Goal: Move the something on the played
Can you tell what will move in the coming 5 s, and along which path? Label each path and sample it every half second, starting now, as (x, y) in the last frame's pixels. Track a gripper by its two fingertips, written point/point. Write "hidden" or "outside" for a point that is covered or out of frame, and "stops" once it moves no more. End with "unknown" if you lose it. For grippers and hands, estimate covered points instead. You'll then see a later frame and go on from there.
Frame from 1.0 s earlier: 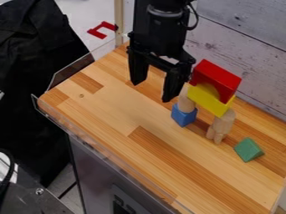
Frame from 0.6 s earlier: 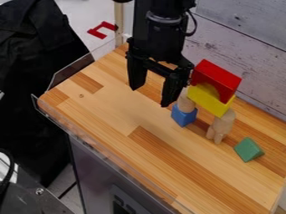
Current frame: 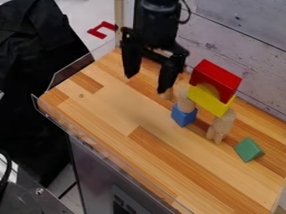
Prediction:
wooden peg figure: (168, 85) (168, 85) (168, 85) (168, 85) (168, 85) (166, 84) (164, 84) (150, 80) (134, 91) (136, 105) (138, 119)
black robot gripper: (129, 77)/(161, 92) (130, 53)/(162, 67) (138, 55)/(171, 67) (145, 65)/(176, 75) (146, 73)/(176, 82) (154, 78)/(173, 84) (156, 79)/(171, 84) (142, 74)/(157, 79) (124, 85)/(140, 90) (125, 99)/(141, 104) (126, 113)/(142, 118)

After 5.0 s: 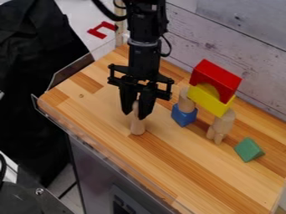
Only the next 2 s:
wooden peg figure: (138, 119) (138, 117) (135, 124) stops
black robot gripper: (126, 113)/(142, 118) (127, 107)/(144, 113) (115, 97)/(147, 109) (116, 77)/(150, 89) (124, 60)/(158, 74)

